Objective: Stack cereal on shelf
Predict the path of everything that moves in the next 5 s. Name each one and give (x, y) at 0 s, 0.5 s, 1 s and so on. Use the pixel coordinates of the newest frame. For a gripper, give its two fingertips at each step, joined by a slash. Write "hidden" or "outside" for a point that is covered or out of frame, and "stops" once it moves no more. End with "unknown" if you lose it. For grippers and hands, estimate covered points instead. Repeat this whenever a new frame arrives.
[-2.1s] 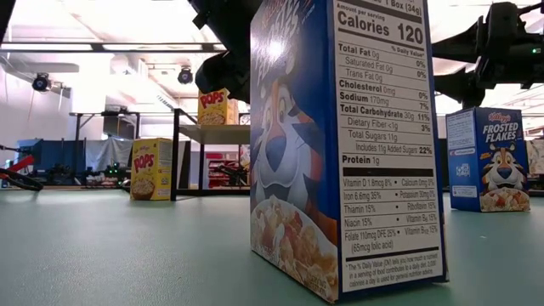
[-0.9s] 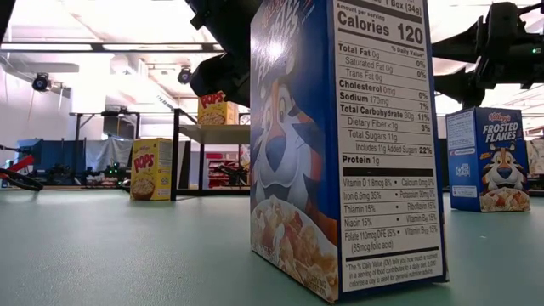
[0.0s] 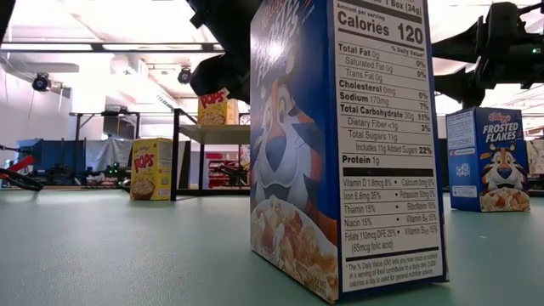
robot's left gripper: (294, 114)/(322, 103) (298, 111)/(325, 99) (296, 116)/(322, 106) (301, 111)/(322, 103) (319, 81)/(338, 72) (311, 48)/(325, 43) (301, 37)/(311, 34) (293, 48)/(300, 45) (277, 57)/(280, 52) (270, 67)/(271, 63) (267, 70)/(268, 67)

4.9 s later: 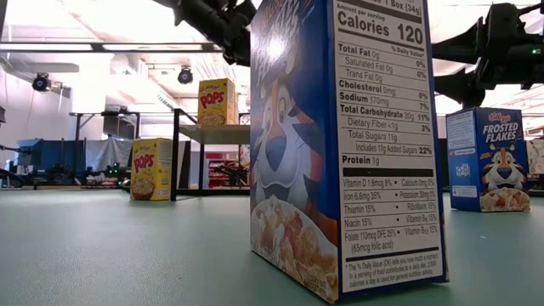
robot's left gripper: (268, 69)/(270, 66) (261, 82)/(262, 80) (263, 90)/(264, 88) (264, 88)/(265, 86) (264, 88)/(265, 86) (264, 88)/(265, 86) (264, 89)/(266, 87) stops

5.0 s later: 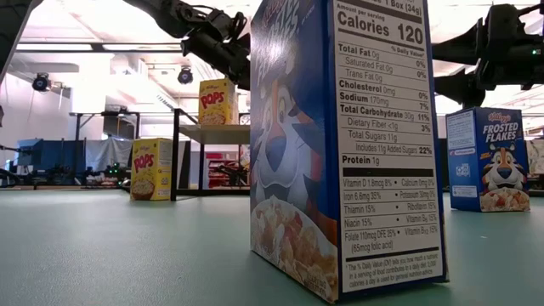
robot's left gripper: (266, 93)/(268, 90) (267, 92)/(269, 89) (268, 72)/(270, 67) (284, 50)/(285, 40) (308, 45)/(310, 34) (274, 89)/(286, 73) (261, 84)/(283, 63) (258, 67)/(286, 40) (125, 41)/(149, 9) outside outside

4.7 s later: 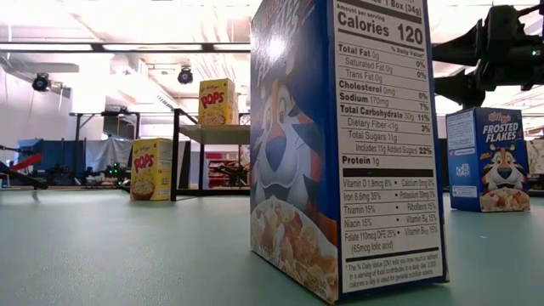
blue Frosted Flakes box: hidden hidden hidden hidden hidden hidden (138, 116) (189, 129) (243, 145) (256, 157) (271, 165)
robot's left gripper: outside outside outside outside outside outside (128, 103)/(95, 103) (222, 124)/(207, 126) (256, 133)/(246, 135) (259, 152)/(253, 152) (262, 153)/(262, 151)

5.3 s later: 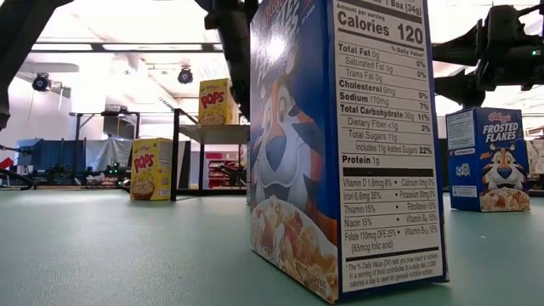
yellow Corn Pops box: (151, 169) (151, 169) (151, 169) (151, 169) (151, 169) (151, 169) (151, 169) (146, 169) (139, 162) (145, 153) (161, 161)
robot's left gripper: (264, 138)/(265, 134) (225, 110)/(228, 102) (161, 108)/(160, 106) (150, 98)/(141, 105) (158, 118)/(149, 124) (163, 129)/(154, 135) (162, 143)/(152, 148) (159, 149)/(149, 153) (144, 149)/(139, 147) (149, 134)/(149, 128) (165, 141)/(168, 138)

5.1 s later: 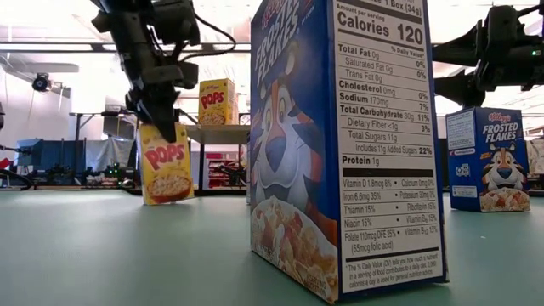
robot's left gripper: (168, 145)/(172, 143) (171, 147)/(180, 143) (160, 105)/(172, 97) (148, 96)/(159, 78) (142, 87)/(147, 63) (140, 96)/(144, 74) (141, 105)/(146, 85) (142, 109)/(147, 91) stops
robot's right gripper: (423, 58)/(422, 84) (423, 58)/(422, 84) (423, 58)/(422, 85) (423, 58)/(422, 85) (423, 58)/(422, 85) (423, 58)/(422, 85) (423, 58)/(422, 85) (423, 58)/(422, 85) (423, 57)/(422, 84) (423, 45)/(425, 70) (430, 53)/(448, 70)

